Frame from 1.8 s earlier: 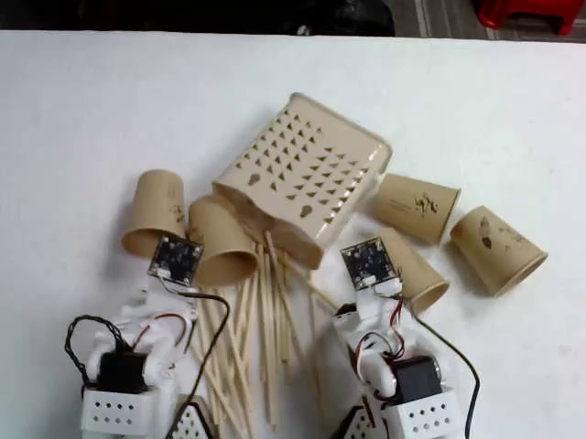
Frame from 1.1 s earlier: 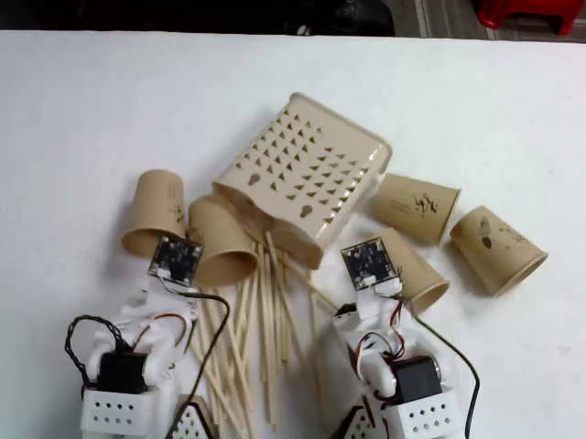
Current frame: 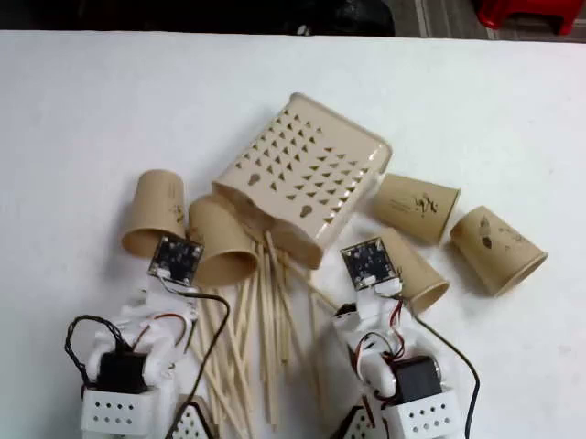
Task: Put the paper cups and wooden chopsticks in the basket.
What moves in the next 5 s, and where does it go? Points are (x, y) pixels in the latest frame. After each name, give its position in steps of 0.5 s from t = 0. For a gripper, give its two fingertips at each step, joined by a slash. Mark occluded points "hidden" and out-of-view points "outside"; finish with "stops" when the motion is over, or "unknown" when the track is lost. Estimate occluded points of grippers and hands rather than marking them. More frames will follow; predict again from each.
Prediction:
beige plastic basket: (303, 178) (303, 178) (303, 178) (303, 178) (303, 178) (303, 178) (307, 169) (293, 177) (296, 176) (307, 172) (325, 167)
right gripper: (356, 306)/(365, 304) (355, 306)/(364, 304) (366, 289)/(377, 286) (335, 273)/(348, 262) (305, 256)/(319, 239) (274, 240)/(289, 215) (287, 217)/(296, 203) (300, 193)/(309, 181) (308, 184)/(318, 173) (327, 171)/(339, 159) (382, 170)/(405, 158)

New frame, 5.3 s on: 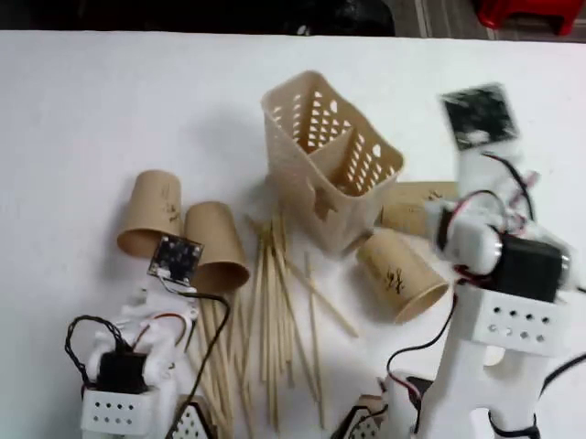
brown paper cup: hidden hidden (499, 250) (515, 239) (541, 221) (513, 193) (471, 162) (434, 146) (394, 126) (375, 133) (367, 144)
right gripper: (434, 187)/(468, 176) (453, 217)/(489, 209) (471, 247)/(510, 243) (494, 245)/(526, 243) (520, 222)/(538, 221) (487, 202)/(501, 197) (439, 183)/(452, 173) (402, 173)/(415, 161) (365, 156)/(378, 143) (346, 158)/(361, 141) (359, 199)/(379, 178)

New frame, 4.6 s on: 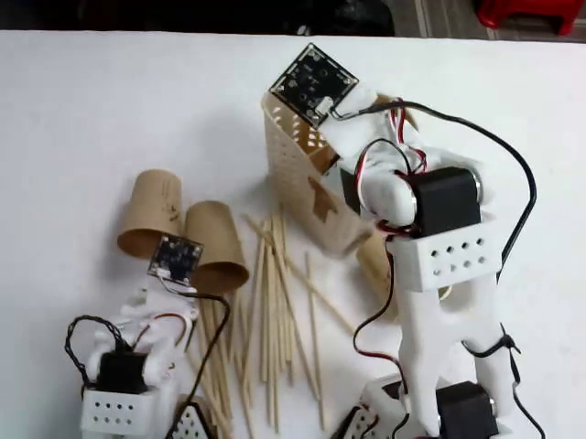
brown paper cup: (372, 136) (365, 146) (359, 155) (353, 163) stops
brown paper cup: (402, 275) (402, 275) (402, 275) (402, 275) (402, 273) (397, 276) (399, 274) (411, 244) (388, 179) (363, 126) (356, 142)
right gripper: (342, 159)/(359, 142) (364, 209)/(384, 187) (385, 260)/(410, 232) (403, 300)/(432, 269) (409, 299)/(438, 273) (415, 289)/(427, 279) (422, 279)/(434, 269) (438, 254)/(451, 244) (420, 185)/(434, 178) (399, 128)/(413, 123) (389, 133)/(412, 130)

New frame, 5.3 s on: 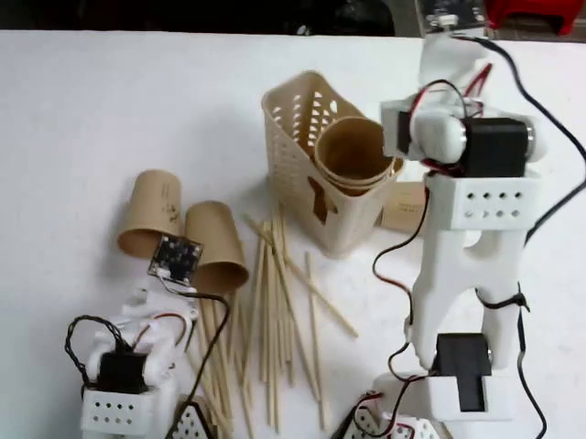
brown paper cup: (421, 209) (421, 209) (421, 209) (425, 207) (434, 205) (444, 215) (461, 225) (474, 199) (486, 167) (450, 136) (383, 126)
right gripper: (387, 140)/(417, 136) (445, 160)/(478, 160) (449, 190)/(482, 190) (451, 200)/(479, 200) (458, 200)/(476, 198) (459, 211)/(474, 208) (457, 223)/(470, 217) (458, 204)/(471, 196) (459, 181)/(473, 172) (419, 168)/(432, 156) (358, 153)/(372, 139)

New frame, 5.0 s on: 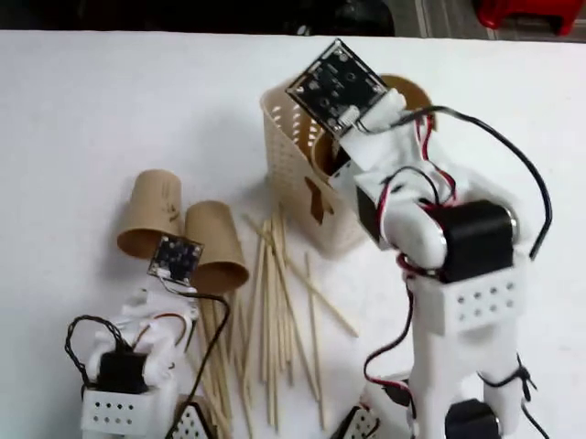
brown paper cup: (385, 124) (353, 153) stops
brown paper cup: (215, 248) (215, 248) (218, 246) (215, 247) (214, 247) (214, 247) (212, 244) (201, 222) (232, 186) (315, 164) (339, 158)
left gripper: (174, 298)/(183, 301) (174, 298)/(183, 301) (171, 286)/(181, 289) (157, 251)/(172, 262) (165, 247)/(193, 273) (175, 252)/(207, 279) (181, 253)/(190, 261) (165, 221)/(174, 229) (186, 174)/(195, 185) (274, 155)/(284, 166) (300, 138)/(329, 153)
right gripper: (359, 152)/(372, 139) (347, 163)/(373, 138) (382, 215)/(404, 198) (428, 250)/(445, 245) (446, 258)/(460, 257) stops

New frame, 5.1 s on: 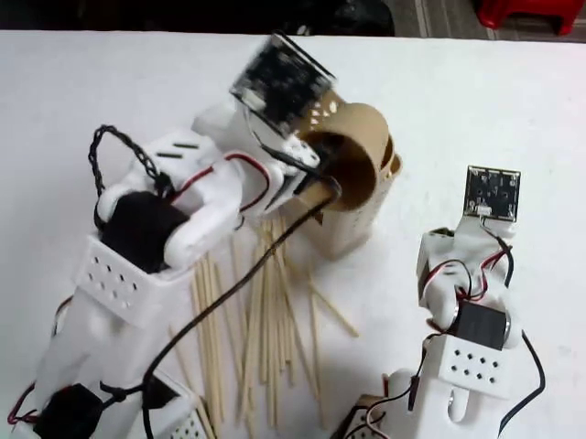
brown paper cup: (341, 157) (343, 130) (348, 139) (353, 147) stops
brown paper cup: hidden hidden hidden (149, 215) (149, 215) (149, 215) (149, 211) (157, 188) (219, 148) (310, 151) (338, 152)
left gripper: (302, 135)/(336, 151) (309, 110)/(349, 120) (246, 128)/(287, 148) (183, 146)/(225, 177) (119, 205)/(144, 234) (119, 225)/(145, 252) (121, 224)/(132, 233) (127, 195)/(137, 203) (183, 158)/(193, 166) (259, 164)/(269, 173) (292, 161)/(303, 171)

